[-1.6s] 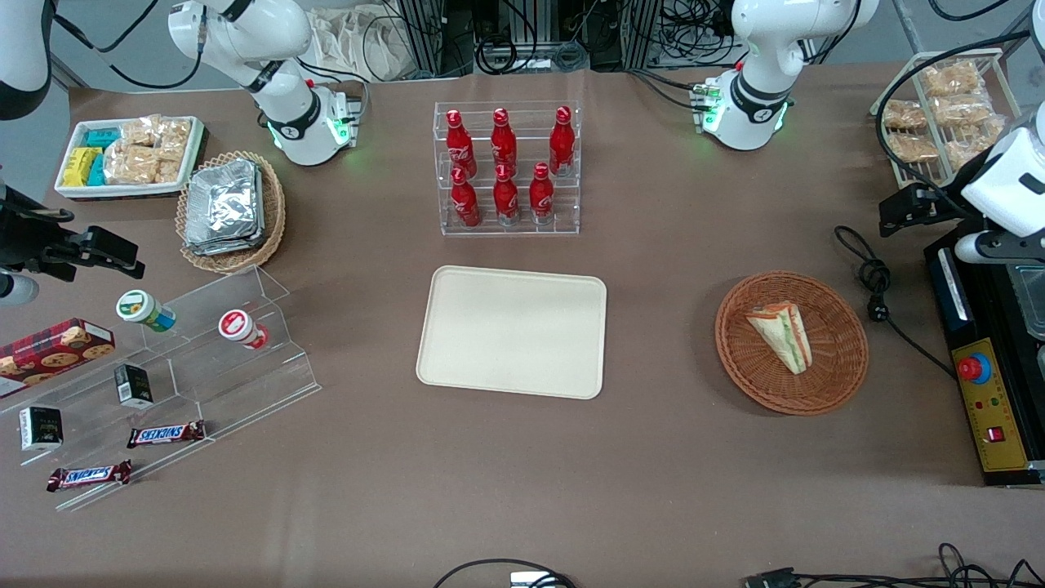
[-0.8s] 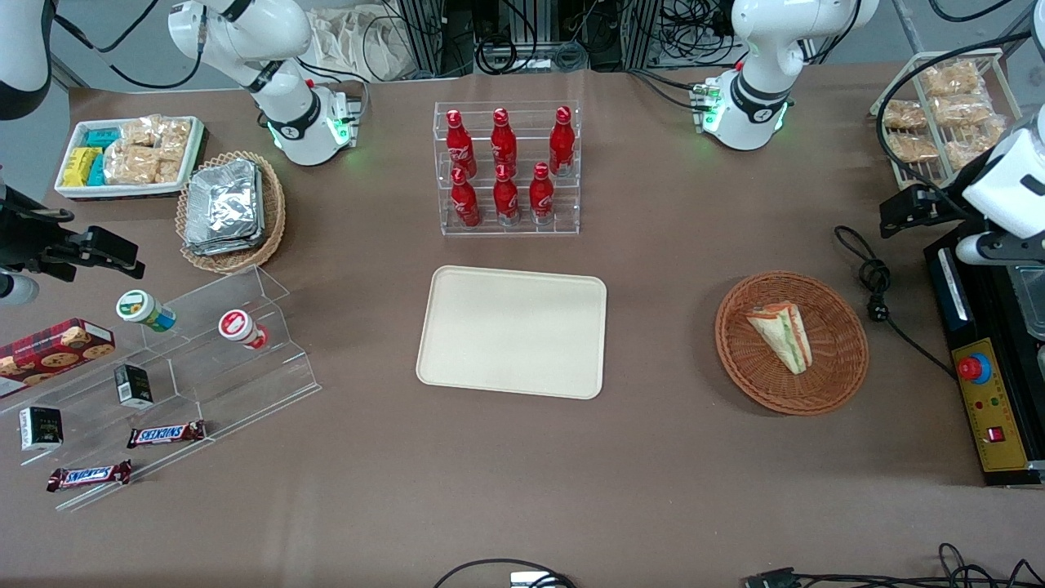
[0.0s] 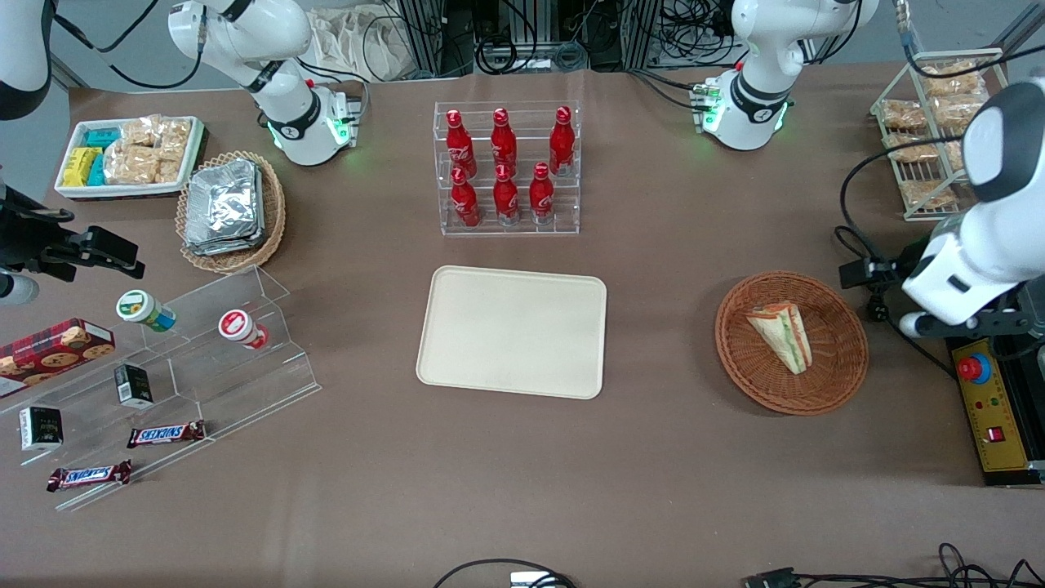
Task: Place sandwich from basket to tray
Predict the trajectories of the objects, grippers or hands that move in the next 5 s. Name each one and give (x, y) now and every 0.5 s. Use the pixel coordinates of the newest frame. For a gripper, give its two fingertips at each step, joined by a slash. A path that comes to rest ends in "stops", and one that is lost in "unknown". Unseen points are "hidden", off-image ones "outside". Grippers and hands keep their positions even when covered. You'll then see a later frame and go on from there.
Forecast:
triangular sandwich: (784, 335) (784, 335) (784, 335) (784, 335) (784, 335) (784, 335) (784, 334) (780, 328) (752, 312) (720, 298) (630, 314)
gripper: (848, 281)/(909, 278) (814, 316)/(864, 299) (788, 338)/(832, 319) (775, 347)/(816, 327) (769, 344)/(808, 325) (769, 338)/(809, 319) (767, 335)/(799, 320) (784, 327)/(794, 322) (794, 303)/(803, 300) (714, 293)/(724, 292) (618, 297)/(627, 298)

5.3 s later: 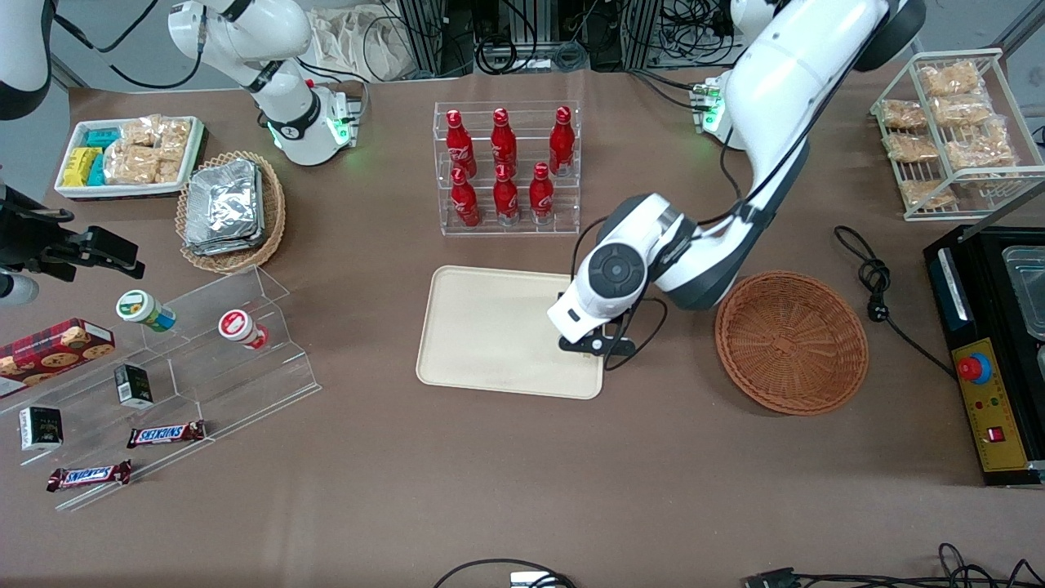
gripper: (588, 310)/(596, 310) (583, 321)/(590, 322) (569, 320)/(578, 321) (559, 325)/(598, 327) (634, 307)/(689, 308) (732, 277)/(797, 282) (840, 230)/(914, 237) (824, 213)/(895, 221) (821, 197)/(891, 204) (834, 201)/(900, 206) (838, 211)/(906, 216)

